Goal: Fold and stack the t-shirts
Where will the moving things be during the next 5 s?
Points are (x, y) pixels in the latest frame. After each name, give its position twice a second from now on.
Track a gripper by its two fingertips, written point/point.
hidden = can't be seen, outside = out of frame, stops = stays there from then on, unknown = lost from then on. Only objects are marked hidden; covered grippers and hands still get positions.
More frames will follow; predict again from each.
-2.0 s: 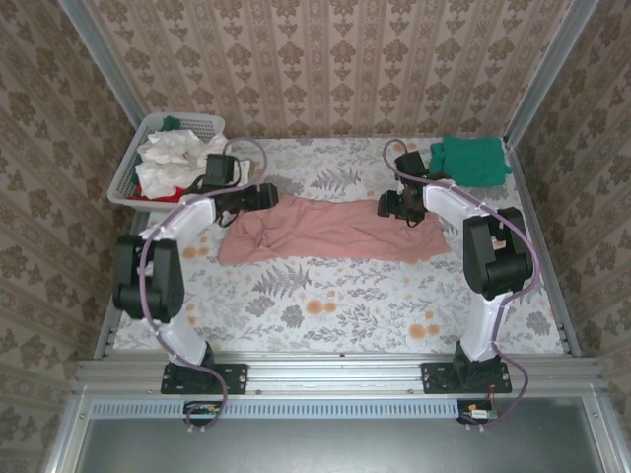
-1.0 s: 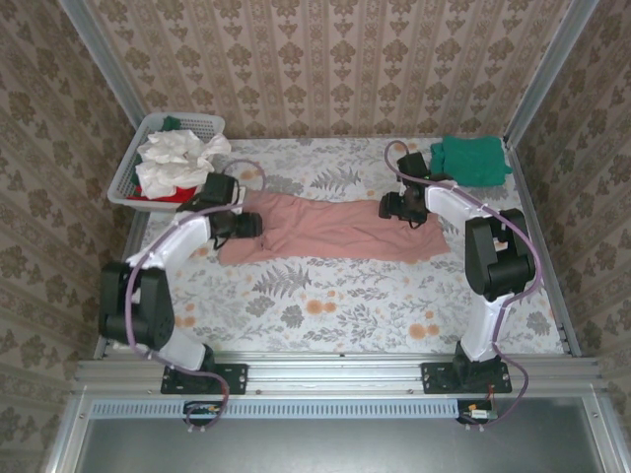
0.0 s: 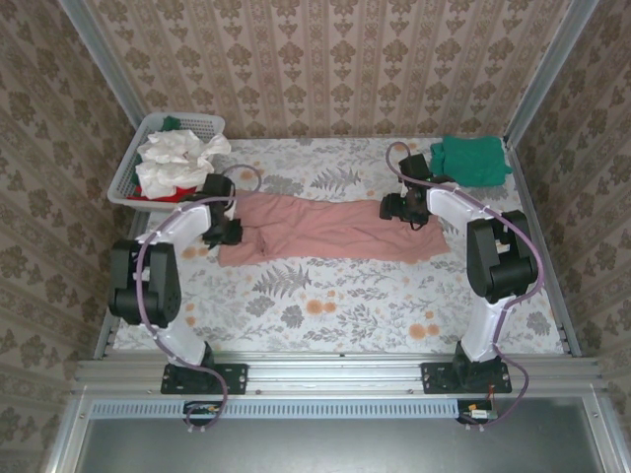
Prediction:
pink t-shirt: (328, 229) (328, 229) (328, 229) (326, 234) (323, 234) (323, 234) (324, 236) (323, 243) (327, 244) (328, 258) (329, 261)
robot's left gripper: (227, 241)/(232, 241) (212, 232)/(222, 230) (278, 224)/(285, 224) (254, 242)/(262, 242) (230, 258)/(244, 256) (236, 242)/(251, 239) (259, 205)/(270, 202) (241, 196)/(256, 193) (266, 211)/(278, 208) (303, 179)/(313, 176) (308, 179)/(320, 176)
robot's right gripper: (387, 215)/(409, 218) (387, 215)/(410, 218) (387, 214)/(410, 217) (389, 216)/(412, 220) (386, 219)/(409, 223) (378, 211)/(401, 214) (380, 247)/(404, 252) (369, 262)/(397, 263) (366, 255)/(392, 255) (345, 295)/(372, 291) (361, 283)/(387, 281)

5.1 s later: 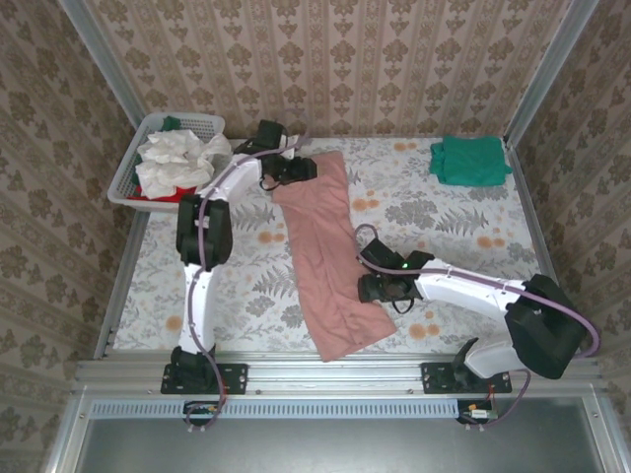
pink t-shirt: (329, 261) (328, 259) (322, 253) (323, 253) (323, 252) stops
robot's left gripper: (303, 180)/(316, 177) (332, 176)/(343, 174) (332, 169)/(345, 166) (270, 168)/(297, 164) (309, 193)/(324, 191) (319, 175)/(336, 174) (277, 168)/(305, 167) (240, 241)/(266, 238) (262, 328)/(285, 330) (279, 307)/(300, 309) (282, 309)/(284, 309)
robot's right gripper: (366, 293)/(390, 291) (350, 318)/(371, 315) (321, 311)/(347, 304) (349, 290)/(369, 287) (339, 324)/(356, 319) (330, 312)/(353, 306) (344, 292)/(372, 271) (344, 305)/(364, 277) (343, 325)/(364, 317) (350, 324)/(365, 319) (363, 323)/(374, 320)

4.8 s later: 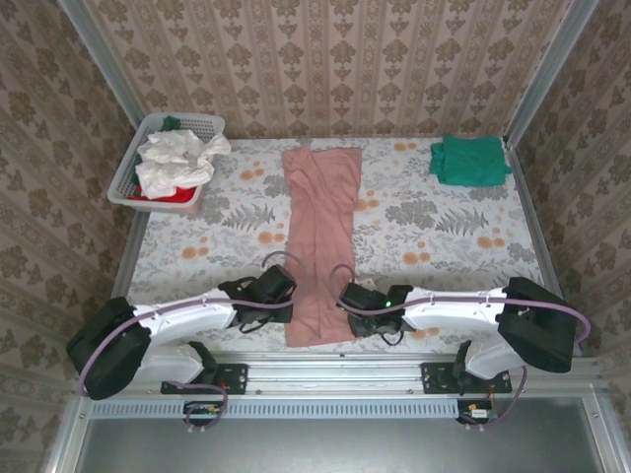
pink t-shirt: (322, 247) (320, 248) (319, 250) (318, 250) (318, 250) (318, 250) (318, 250) (318, 250) (318, 250) (318, 240) (318, 228)
robot's left gripper: (282, 309)/(287, 310) (277, 312)/(277, 312) (270, 314)/(284, 315) (270, 319)/(277, 320) (263, 327)/(281, 328) (264, 335)/(280, 334) (264, 334)/(281, 334) (273, 331)/(288, 330) (273, 339)/(288, 338) (281, 340)/(284, 340) (284, 317)/(284, 317)
robot's right gripper: (357, 324)/(370, 320) (367, 322)/(379, 319) (338, 321)/(352, 316) (353, 328)/(366, 323) (343, 328)/(359, 321) (339, 339)/(352, 334) (339, 342)/(344, 340) (339, 336)/(344, 335) (341, 335)/(345, 334) (342, 335)/(346, 334) (340, 323)/(343, 322)

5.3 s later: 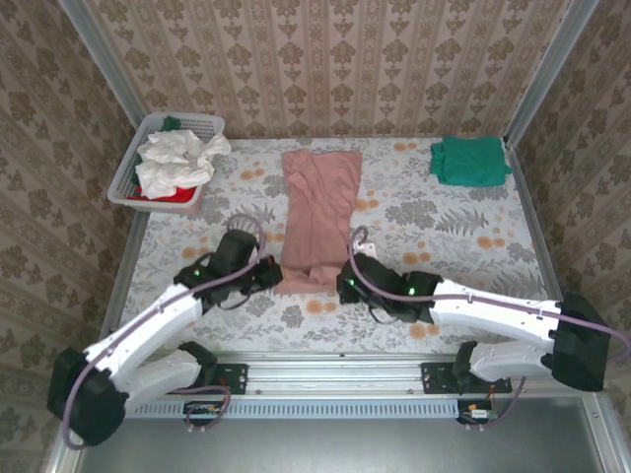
pink t-shirt: (318, 221) (318, 213) (318, 207) (319, 207) (319, 207) (319, 208) (319, 210) (321, 213) (325, 217) stops
robot's left gripper: (280, 275)/(281, 275) (290, 215)/(290, 215) (293, 200)/(293, 200) (292, 200)/(294, 198) (276, 197)/(288, 191) (293, 258)/(301, 256) (292, 268)/(301, 265) (275, 245)/(288, 241) (280, 220)/(295, 218) (295, 201)/(309, 199) (279, 233)/(297, 236)
robot's right gripper: (341, 281)/(344, 281) (341, 225)/(344, 225) (336, 207)/(339, 207) (336, 203)/(341, 203) (339, 197)/(355, 197) (335, 246)/(346, 246) (325, 250)/(339, 248) (338, 270)/(349, 268) (332, 269)/(345, 266) (344, 273)/(358, 272) (348, 284)/(362, 281)

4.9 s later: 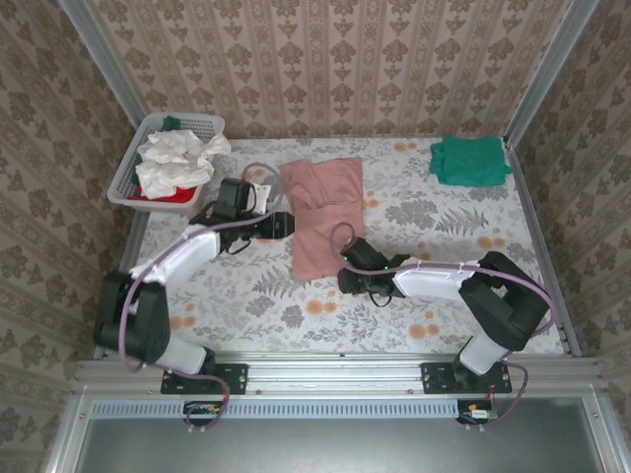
pink t-shirt: (326, 217) (326, 217) (326, 217) (325, 218) (324, 228) (322, 241) (321, 239) (321, 233) (322, 227) stops
robot's left gripper: (277, 225)/(294, 225) (282, 263)/(303, 275) (291, 270)/(305, 269) (305, 271)/(317, 270) (305, 283)/(306, 283) (297, 289)/(297, 289) (283, 257)/(283, 257) (280, 212)/(280, 212) (285, 196)/(287, 195) (279, 195)/(286, 192) (289, 217)/(298, 216)
robot's right gripper: (344, 281)/(357, 279) (355, 263)/(377, 260) (354, 272)/(371, 271) (356, 272)/(367, 271) (350, 276)/(352, 276) (353, 288)/(354, 288) (348, 254)/(349, 254) (348, 220)/(348, 220) (347, 200)/(348, 200) (343, 200)/(356, 201) (336, 210)/(346, 209)

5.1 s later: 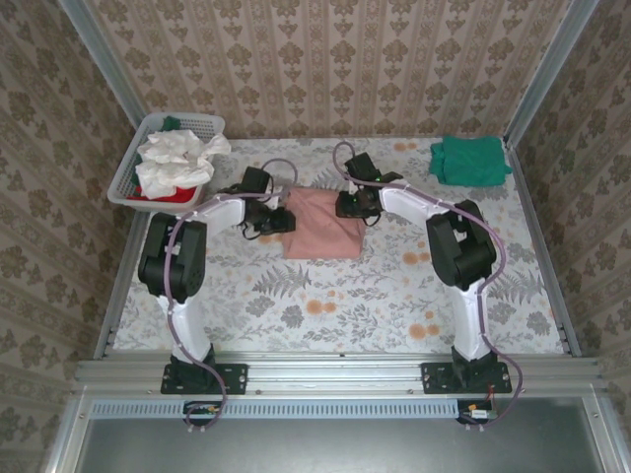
pink t-shirt: (322, 224) (323, 224) (322, 224) (319, 229) (325, 236) (330, 243) (338, 244) (346, 239) (350, 239) (355, 229) (359, 214)
robot's left gripper: (284, 229)/(293, 228) (276, 238)/(285, 235) (303, 189)/(309, 187) (288, 205)/(294, 203) (282, 243)/(289, 241) (289, 255)/(298, 253) (300, 229)/(309, 227) (310, 252)/(320, 250) (315, 254)/(323, 252) (318, 250)/(326, 248) (286, 233)/(293, 230)
robot's right gripper: (341, 212)/(351, 212) (354, 205)/(364, 205) (340, 204)/(347, 205) (338, 202)/(351, 203) (343, 230)/(357, 230) (354, 217)/(371, 217) (365, 240)/(380, 243) (365, 214)/(389, 217) (369, 232)/(391, 236) (372, 225)/(377, 226) (395, 183)/(398, 184)

